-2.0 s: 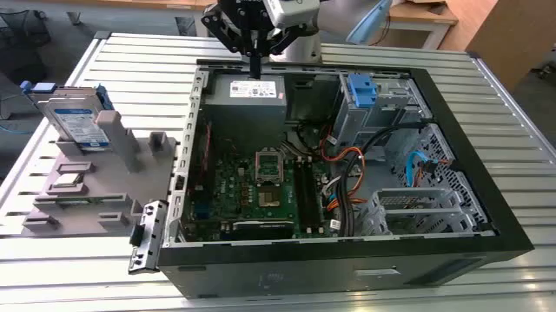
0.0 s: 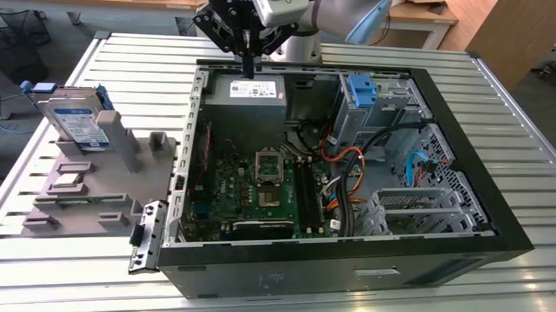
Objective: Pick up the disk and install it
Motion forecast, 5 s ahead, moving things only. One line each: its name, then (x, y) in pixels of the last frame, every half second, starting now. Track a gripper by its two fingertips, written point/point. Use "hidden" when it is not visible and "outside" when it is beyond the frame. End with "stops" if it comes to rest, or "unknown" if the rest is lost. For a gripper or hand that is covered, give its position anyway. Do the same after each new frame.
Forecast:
gripper: (251, 78)/(251, 78) (248, 78)/(247, 78) (247, 78)/(246, 78) (246, 78)/(246, 78) (244, 78)/(244, 78) (241, 78)/(240, 78) (235, 78)/(234, 78) (227, 78)/(227, 77) (219, 77)/(219, 77) (211, 77)/(210, 77) (204, 77)/(203, 77)

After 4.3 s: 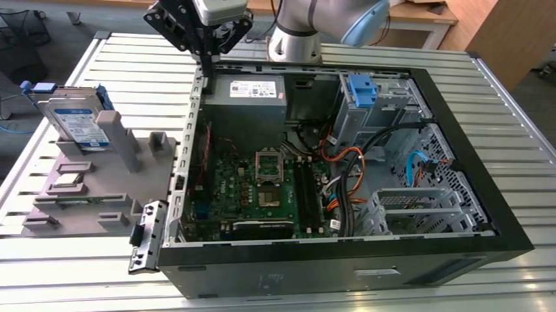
gripper: (214, 77)/(214, 77) (206, 77)/(206, 77) (200, 77)/(199, 77) (193, 78)/(193, 78) (187, 78)/(187, 78) (181, 78)/(181, 78) (175, 78)/(175, 78) (169, 78)/(168, 78) (162, 78)/(162, 78) stops

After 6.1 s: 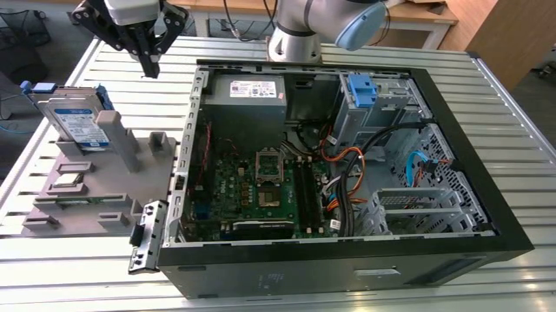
gripper: (157, 78)/(156, 78) (154, 78)/(154, 78) (153, 78)/(152, 78) (153, 78)/(152, 78) (150, 78)/(150, 78) (143, 78)/(143, 78) (134, 78)/(133, 78) (123, 78)/(122, 78) (111, 78)/(111, 78) (99, 78)/(98, 78) (86, 78)/(86, 78)

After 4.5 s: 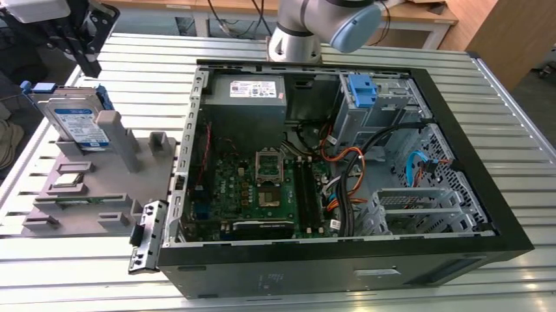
gripper: (99, 78)/(98, 78) (86, 78)/(86, 78) (75, 79)/(74, 79) (66, 79)/(66, 79) (62, 79)/(61, 79) (61, 79)/(61, 79) (61, 79)/(61, 79) (60, 79)/(59, 79) (61, 76)/(60, 76) (59, 75)/(59, 75) (55, 75)/(55, 75)

